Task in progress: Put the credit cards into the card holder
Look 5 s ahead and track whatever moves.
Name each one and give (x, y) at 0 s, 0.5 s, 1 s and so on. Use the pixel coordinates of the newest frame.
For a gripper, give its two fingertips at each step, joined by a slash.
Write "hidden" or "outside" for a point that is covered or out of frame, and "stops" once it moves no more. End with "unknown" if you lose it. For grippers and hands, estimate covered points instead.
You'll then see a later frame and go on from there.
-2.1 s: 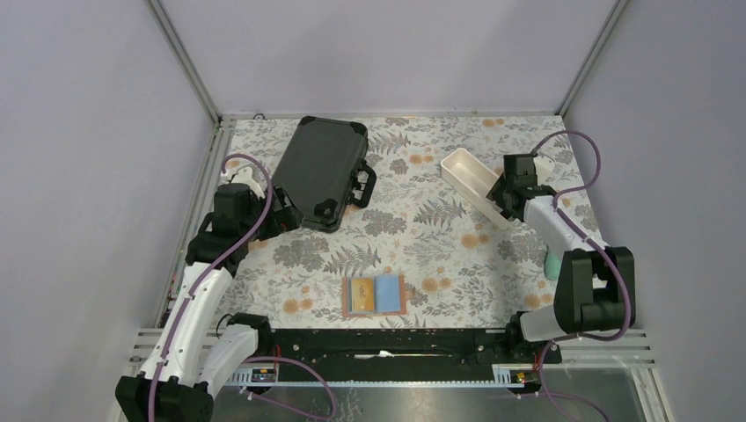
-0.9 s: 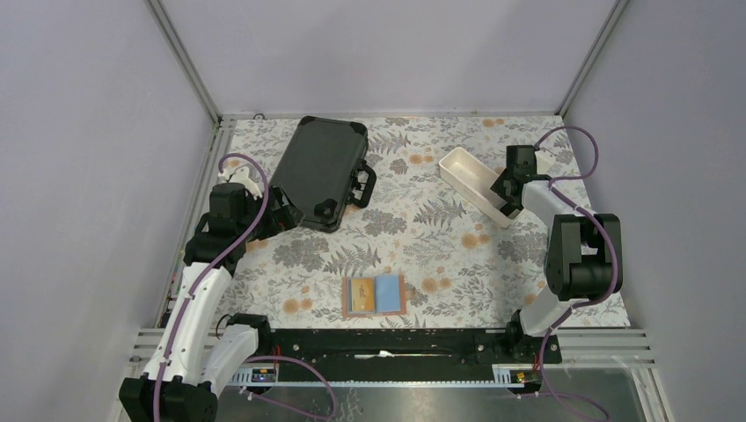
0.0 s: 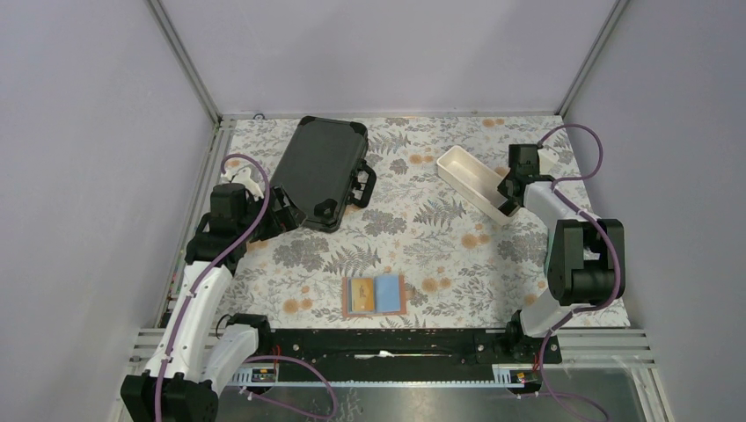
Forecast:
black credit card: (509, 205) (509, 205) (509, 205) (509, 205) (509, 205) (509, 205) (509, 205) (511, 204) (511, 197) (462, 204) (410, 218)
robot's left gripper: (275, 225)/(304, 214) (275, 224)/(304, 214) (275, 224)/(305, 214) (276, 225)/(305, 214) (277, 225)/(306, 214) (278, 225)/(306, 215) (278, 225)/(306, 215) (278, 225)/(306, 215) (281, 228)/(309, 218) (334, 234)/(356, 234) (378, 239)/(385, 242)
robot's right gripper: (508, 191)/(512, 193) (506, 191)/(514, 197) (505, 191)/(515, 197) (510, 195)/(519, 202) (515, 200)/(520, 204) (518, 202)/(522, 205) (515, 204)/(518, 206) (519, 207)/(519, 207) (535, 186)/(535, 186) (456, 203)/(456, 203) (410, 214)/(410, 214)

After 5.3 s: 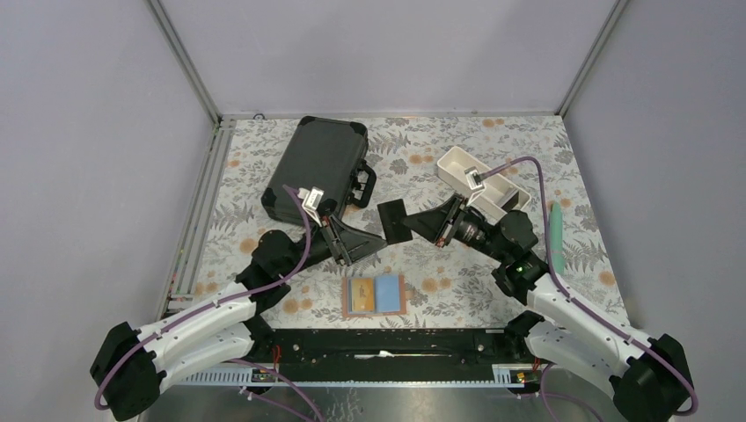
black credit card: (394, 222) (385, 233) (372, 258) (366, 282) (365, 296) (365, 295) (366, 295) stops
robot's left gripper: (382, 237)/(386, 240) (383, 233)/(383, 233) (371, 260)/(371, 260) (361, 296)/(361, 296) (364, 297)/(364, 297) (363, 297)/(364, 296) (365, 297)/(366, 297) stops
robot's right gripper: (401, 218)/(401, 218) (390, 228)/(390, 228) (405, 257)/(419, 258) (413, 291)/(427, 291) (412, 291)/(419, 291) (418, 290)/(418, 290) stops

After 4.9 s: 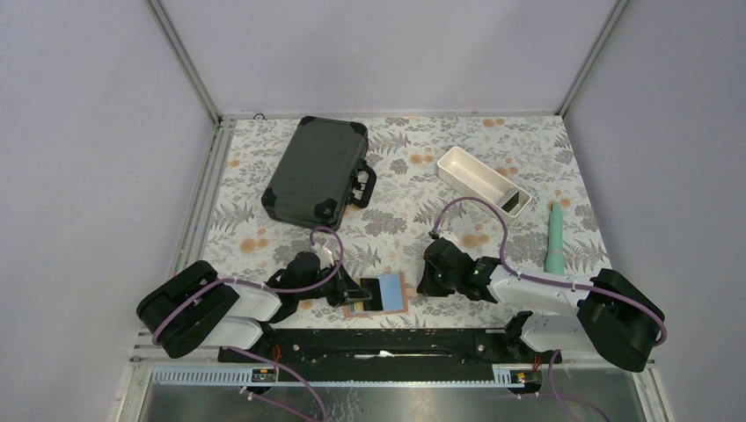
robot's left gripper: (370, 295)/(370, 295) (372, 295)/(372, 295) (373, 295)/(374, 295) (376, 295)/(376, 294) (376, 298)/(377, 298) (376, 298)/(376, 297) (379, 296)/(379, 296) (379, 293)/(380, 292) (376, 290)/(384, 285) stops

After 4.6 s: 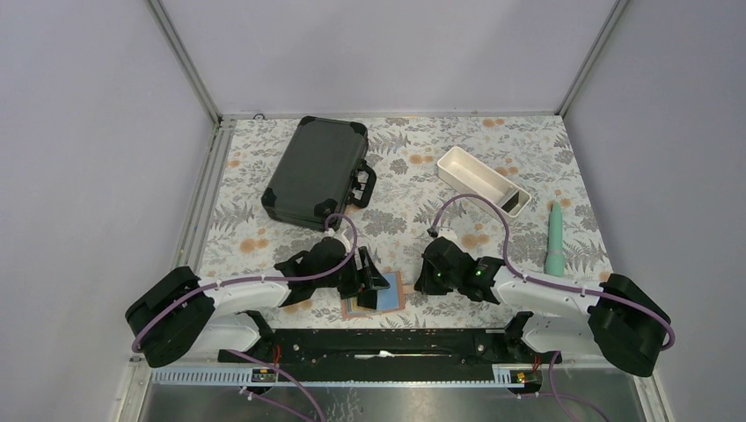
black credit card: (367, 294) (367, 294) (366, 294) (364, 295) (363, 296) (360, 294) (362, 284) (365, 274) (368, 267) (372, 265) (374, 269)
robot's left gripper: (370, 290)/(387, 284) (368, 290)/(388, 285) (366, 289)/(388, 284) (365, 290)/(375, 289) (366, 294)/(367, 294) (362, 293)/(362, 293) (366, 273)/(366, 273) (374, 266)/(374, 266) (374, 263)/(374, 263) (373, 260)/(376, 268) (372, 270)/(373, 272)
robot's right gripper: (417, 287)/(417, 287) (417, 286)/(417, 286) (416, 286)/(416, 286) (416, 286)/(416, 286) (416, 286)/(416, 286) (417, 286)/(417, 286) (410, 265)/(431, 263) (379, 277)/(384, 273) (377, 279)/(378, 278) (377, 276)/(377, 276) (383, 280)/(383, 280)

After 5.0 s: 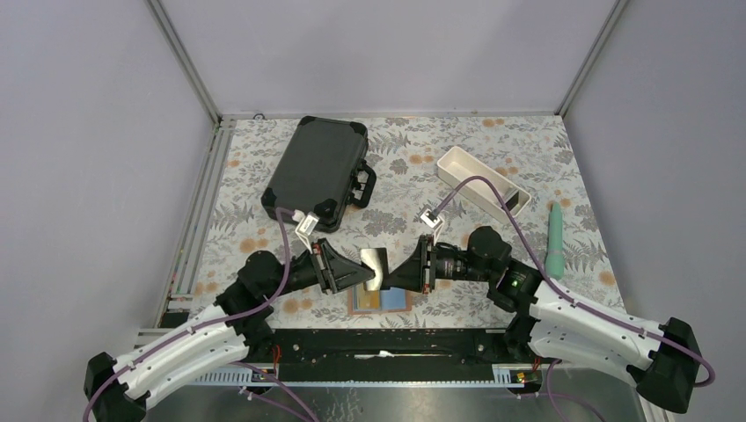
black credit card: (374, 269) (371, 270) (367, 290) (372, 288) (372, 291) stops
robot's left gripper: (373, 271)/(373, 272) (369, 272)/(369, 272) (365, 294)/(366, 293) (370, 290)/(371, 290) (371, 292)/(371, 292) stops
robot's right gripper: (382, 281)/(382, 281) (393, 278)/(407, 272) (417, 286)/(431, 284) (417, 284)/(422, 283) (421, 284)/(421, 284) stops

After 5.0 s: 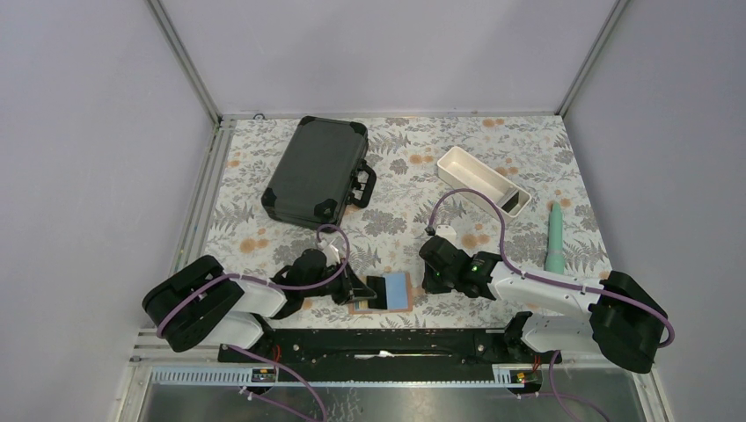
robot's left gripper: (375, 294)/(376, 294) (377, 295)/(377, 294) (379, 294)/(380, 294) (378, 293)/(379, 293) (379, 292)/(379, 292) (381, 295)/(382, 294) (375, 290)/(387, 286) (371, 289)/(387, 286) (375, 295)/(393, 294) stops

